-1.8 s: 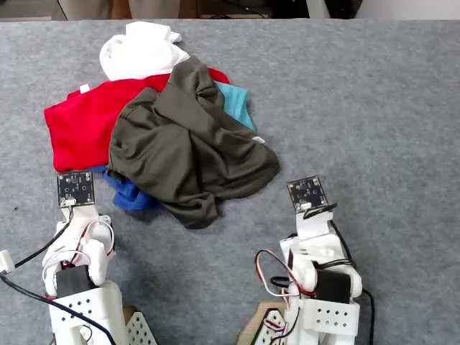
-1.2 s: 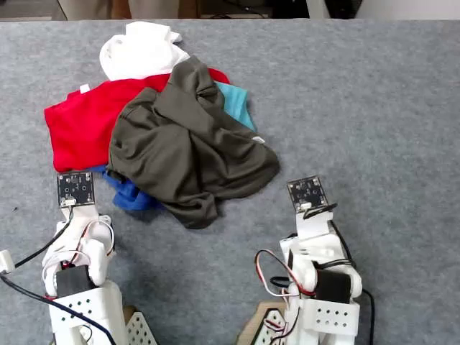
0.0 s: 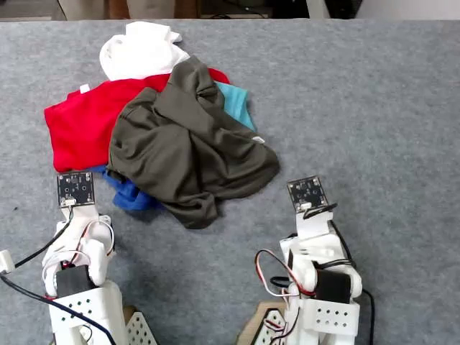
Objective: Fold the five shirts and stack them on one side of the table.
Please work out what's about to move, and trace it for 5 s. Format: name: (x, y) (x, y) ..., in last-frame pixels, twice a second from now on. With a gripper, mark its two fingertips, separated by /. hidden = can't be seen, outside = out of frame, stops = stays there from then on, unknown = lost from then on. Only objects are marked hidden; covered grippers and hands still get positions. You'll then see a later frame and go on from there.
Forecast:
right gripper: (302, 234)/(295, 236) (302, 234)/(295, 236) (302, 234)/(295, 236) (302, 234)/(295, 236) (302, 234)/(295, 236) (302, 234)/(295, 236) (301, 215)/(295, 216) (303, 192)/(296, 193) (302, 207)/(295, 208) (301, 215)/(294, 216) (301, 220)/(294, 221)

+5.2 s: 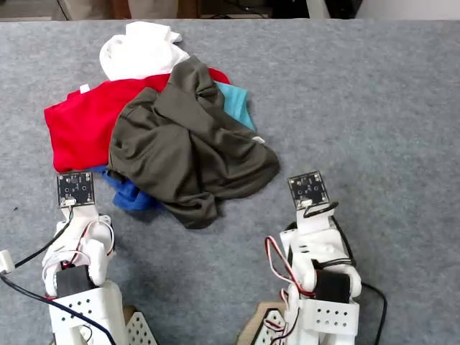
olive green shirt: (188, 148) (188, 148) (188, 148) (188, 148) (188, 148) (188, 148) (188, 148) (188, 147) (198, 132) (254, 114) (354, 119)
left gripper: (91, 227)/(96, 227) (91, 227)/(96, 227) (91, 226)/(96, 226) (91, 226)/(96, 226) (52, 178)/(60, 175) (42, 183)/(65, 173) (27, 207)/(69, 189) (21, 220)/(67, 201) (20, 221)/(66, 201) (34, 207)/(80, 190) (69, 172)/(114, 162)
right gripper: (300, 221)/(294, 223) (300, 221)/(294, 223) (300, 221)/(294, 223) (300, 221)/(294, 223) (314, 193)/(308, 195) (288, 146)/(273, 151) (219, 122)/(199, 129) (198, 115)/(187, 120) (215, 84)/(209, 87) (275, 62)/(269, 63) (364, 75)/(357, 74)

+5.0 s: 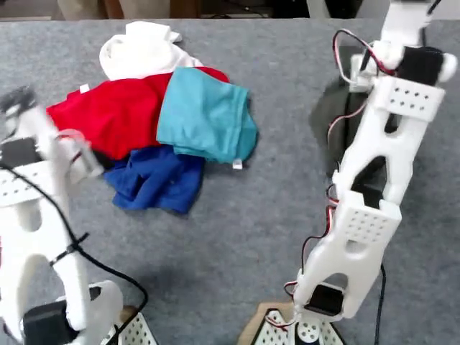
olive green shirt: (354, 119) (335, 133) (316, 147) stops
red shirt: (119, 117) (118, 116) (116, 116) (97, 115) (40, 137) (34, 155) hidden hidden hidden hidden hidden
teal shirt: (206, 116) (203, 107) (200, 98) (111, 104) (46, 138) (46, 138) hidden hidden hidden hidden hidden
royal blue shirt: (152, 171) (153, 167) (154, 164) (137, 163) (132, 159) (132, 159) (104, 164) (76, 169) (49, 175) stops
white shirt: (146, 60) (146, 60) (147, 60) (119, 64) (118, 68) (118, 68) (118, 68) (118, 68) (118, 68) (118, 68) (109, 62)
left gripper: (69, 172)/(114, 162) (109, 139)/(135, 134) (149, 105)/(157, 105) (74, 114)/(81, 111) (11, 147)/(18, 142) (47, 92)/(97, 73) (33, 113)/(69, 99) (19, 135)/(40, 125) (6, 156)/(12, 151) (85, 97)/(126, 92) (93, 89)/(109, 87)
right gripper: (364, 75)/(357, 74) (338, 104)/(332, 103) (313, 133)/(306, 133) stops

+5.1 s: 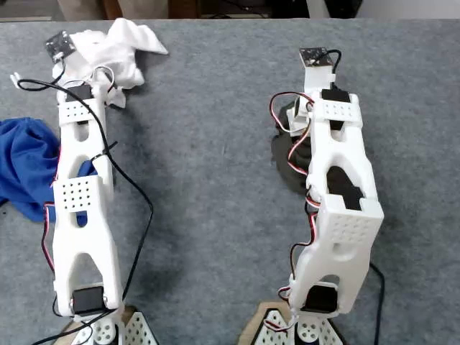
olive green shirt: (316, 147) (316, 147) (316, 147) (316, 148) (316, 149) (316, 147) (314, 145) (278, 152) (228, 167) (223, 168) (223, 168)
white shirt: (107, 60) (50, 97) (17, 120) (18, 124) stops
left gripper: (91, 90)/(98, 88) outside outside outside outside (65, 196)/(106, 177) (80, 211)/(119, 189) (68, 210)/(107, 186) (50, 209)/(89, 182) (51, 209)/(89, 182) (58, 206)/(96, 180)
right gripper: (312, 133)/(305, 133) (311, 133)/(304, 133) (310, 135)/(289, 138) (311, 137)/(274, 141) (319, 146)/(282, 141) (303, 163)/(277, 161) (276, 160)/(264, 164) (232, 146)/(225, 150) (214, 141)/(200, 145) (264, 128)/(238, 131) (265, 156)/(252, 159)

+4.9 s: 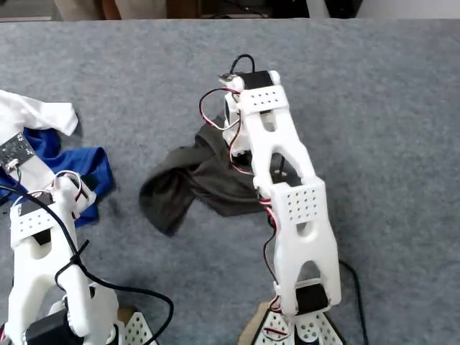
olive green shirt: (223, 168) (223, 168) (223, 168) (231, 168) (250, 166) (280, 183) (306, 190) (305, 187) (302, 185) (301, 185) (301, 178)
left gripper: (58, 206)/(96, 180) (58, 206)/(96, 180) (61, 206)/(100, 181) (61, 206)/(100, 182) (61, 206)/(99, 184) (98, 195)/(140, 182) (134, 193)/(177, 183) (129, 197)/(172, 187) (118, 200)/(160, 187) (115, 200)/(157, 186) (114, 198)/(157, 183)
right gripper: (254, 157)/(241, 160) (308, 154)/(296, 154) (287, 170)/(270, 172) (268, 167)/(257, 170) (314, 158)/(306, 157) (367, 189)/(361, 184) (408, 208)/(403, 203) (351, 168)/(345, 166) (293, 140)/(272, 143) (274, 147)/(257, 151) (275, 122)/(267, 124)

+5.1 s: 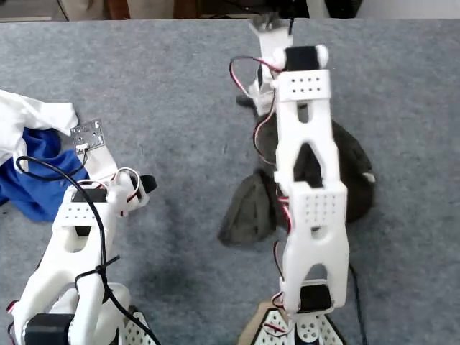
olive green shirt: (300, 176) (269, 134) (233, 136) (284, 180) (287, 190) (290, 190) (292, 190) stops
left gripper: (114, 198)/(157, 183) (114, 198)/(157, 183) (114, 198)/(157, 183) (114, 198)/(157, 183) (110, 198)/(151, 183) (88, 200)/(124, 183) (66, 202)/(96, 183) (49, 204)/(73, 183) (48, 203)/(70, 184) stops
right gripper: (275, 115)/(268, 116) (264, 42)/(256, 46) (277, 42)/(266, 46) (335, 98)/(328, 97) (356, 150)/(348, 148) (302, 155)/(291, 156) (247, 159)/(233, 164) (204, 165)/(187, 172) (201, 175)/(190, 181) (202, 174)/(195, 178) (205, 166)/(198, 170)

